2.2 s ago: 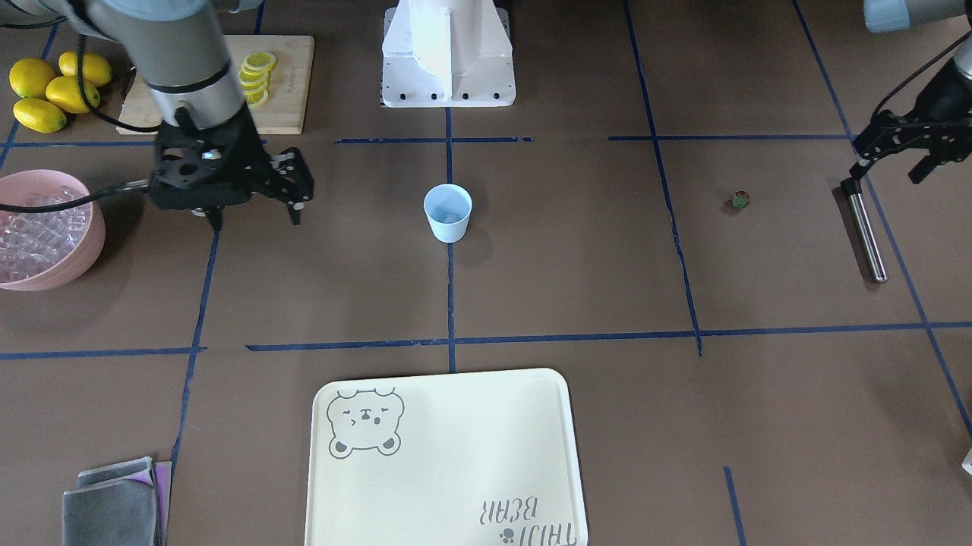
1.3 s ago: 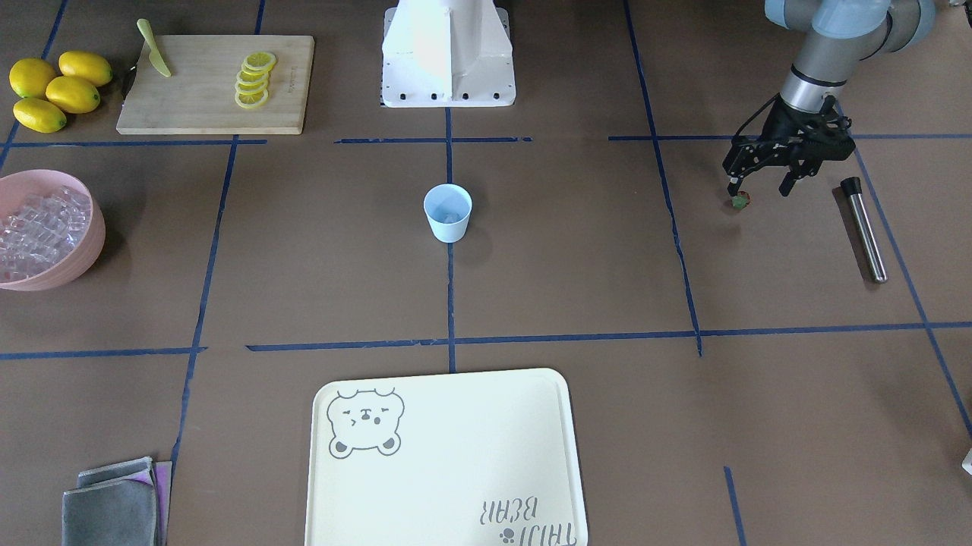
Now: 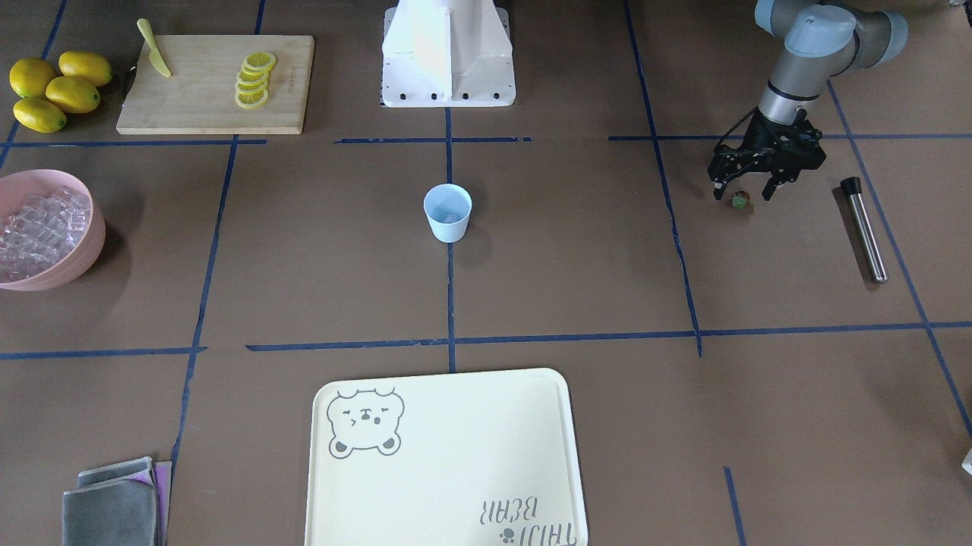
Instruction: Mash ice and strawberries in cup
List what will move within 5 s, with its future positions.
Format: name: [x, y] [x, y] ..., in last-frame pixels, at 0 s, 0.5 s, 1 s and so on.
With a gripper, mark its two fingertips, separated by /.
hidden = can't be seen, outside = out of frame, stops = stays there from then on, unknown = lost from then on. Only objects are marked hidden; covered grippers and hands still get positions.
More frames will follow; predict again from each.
small strawberry: [740, 200] [740, 200] [739, 193] [738, 185] [692, 175] [589, 173] [494, 185] [449, 193] [444, 198] [443, 204] [441, 210]
robot's left gripper: [756, 200]/[712, 199] [752, 202]/[713, 200] [744, 204]/[723, 203] [742, 194]/[726, 193] [706, 177]/[688, 176] [587, 171]/[567, 171] [485, 176]/[466, 177] [450, 196]/[431, 197] [450, 196]/[431, 197] [451, 195]/[431, 196] [461, 192]/[423, 194]

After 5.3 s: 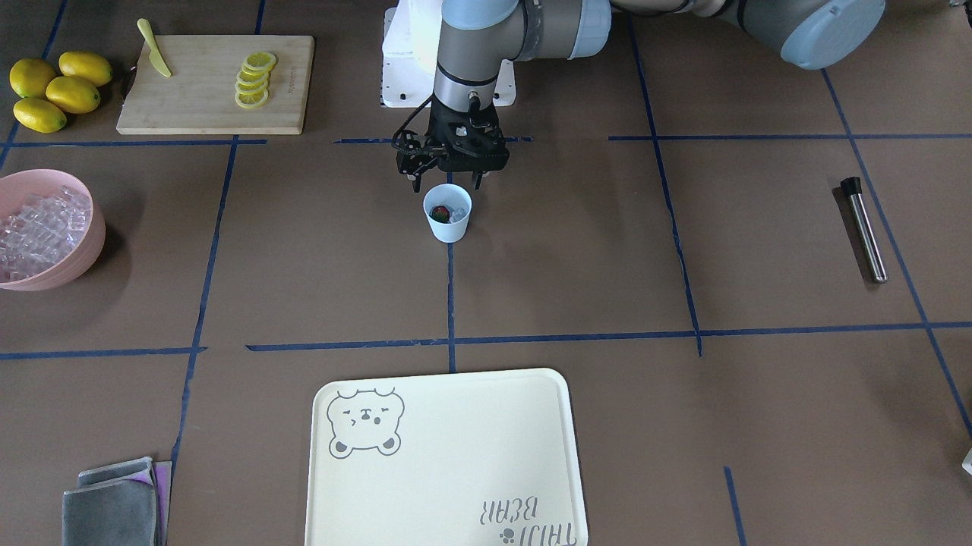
robot's left gripper: [469, 187]/[415, 189] [505, 191]/[450, 191] [615, 187]/[556, 186] [735, 190]/[676, 190] [828, 188]/[773, 184] [868, 199]/[818, 196] [875, 225]/[827, 222] [885, 245]/[837, 244] [896, 260]/[848, 259] stops

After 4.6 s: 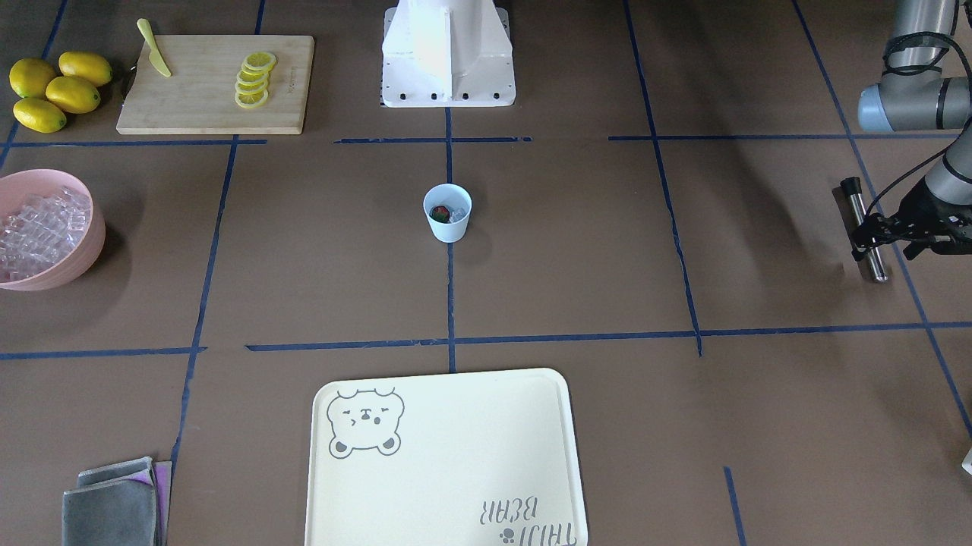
steel muddler with black tip: [864, 229] [864, 229] [864, 229] [864, 229] [864, 229] [864, 229] [863, 229] [860, 223] [862, 221] [835, 218] [742, 202]
robot's left gripper: [899, 259]/[851, 259] [899, 258]/[851, 259] [897, 258]/[851, 260] [895, 259]/[848, 261] [893, 259]/[846, 261] [889, 260]/[848, 262] [873, 263]/[859, 264] [866, 260]/[851, 260] [874, 261]/[858, 258] [909, 270]/[885, 265] [860, 217]/[833, 209]

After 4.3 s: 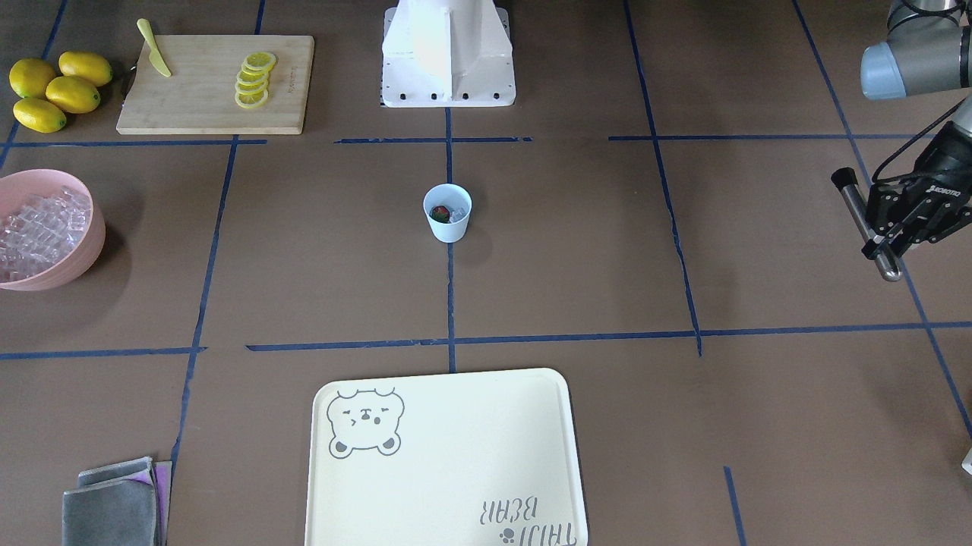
steel muddler with black tip: [867, 223] [775, 208] [682, 193] [596, 181] [531, 185] [492, 186] [475, 184] [457, 183] [447, 183] [447, 186] [447, 192]
robot's left gripper: [896, 269]/[875, 264] [894, 239]/[867, 232] [754, 193]/[728, 182] [606, 193]/[584, 177] [535, 201]/[517, 184] [485, 202]/[470, 186] [459, 193]/[445, 177] [450, 186]/[436, 171] stops

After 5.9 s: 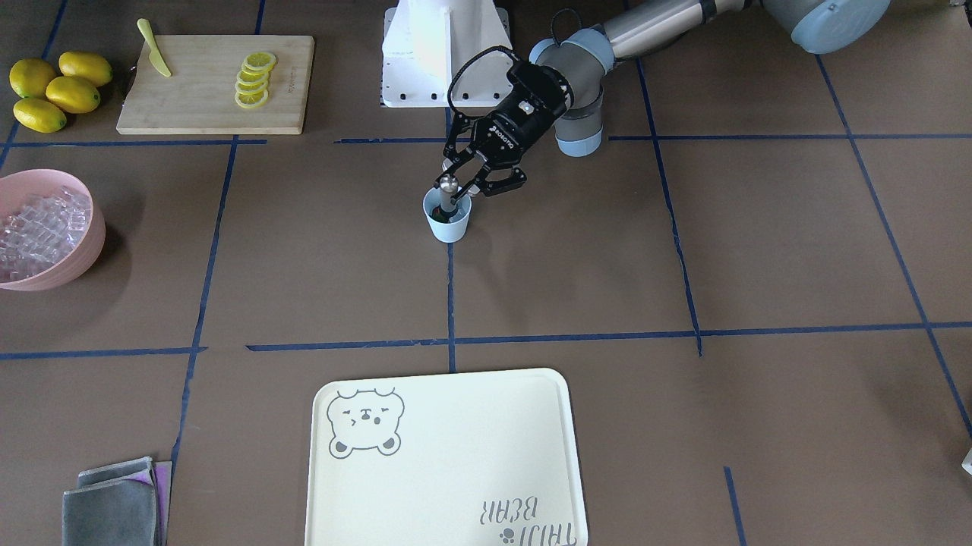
steel muddler with black tip: [447, 202] [446, 188] [454, 177] [481, 171] [571, 197] [694, 242] [755, 229] [813, 215] [840, 207] [867, 200] [882, 199]
robot's left gripper: [445, 201]/[432, 188] [445, 198]/[431, 184] [450, 174]/[435, 158] [491, 172]/[474, 154] [616, 245]/[599, 228] [736, 280]/[722, 271] [811, 267]/[799, 264] [834, 252]/[823, 252] [855, 240]/[842, 240] [877, 239]/[861, 239] [893, 238]/[877, 238]

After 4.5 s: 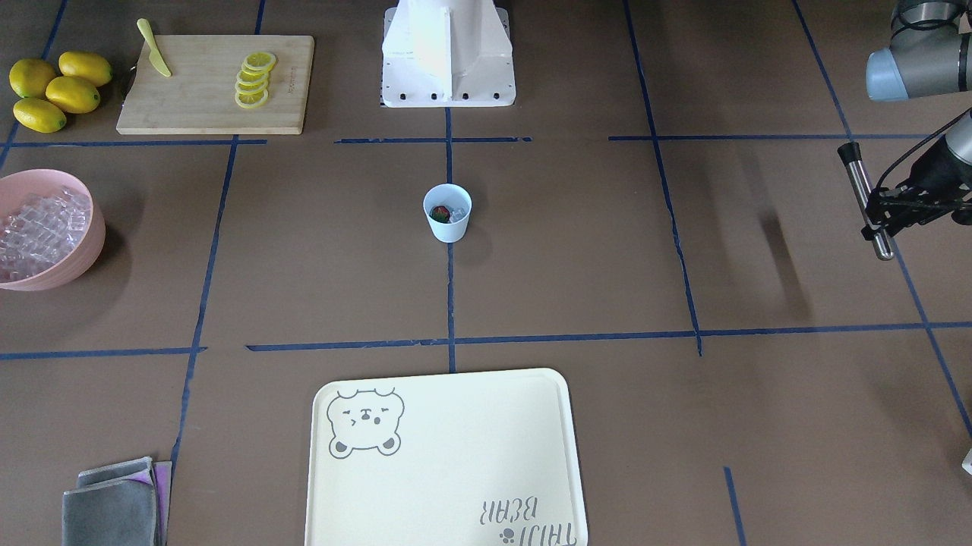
robot's left gripper: [876, 239]/[860, 239] [891, 238]/[876, 238] [889, 239]/[874, 240] [873, 243]/[857, 244] [871, 247]/[856, 248] [872, 247]/[857, 247] [891, 247]/[851, 247] [927, 235]/[872, 234] outside/[963, 202] outside outside

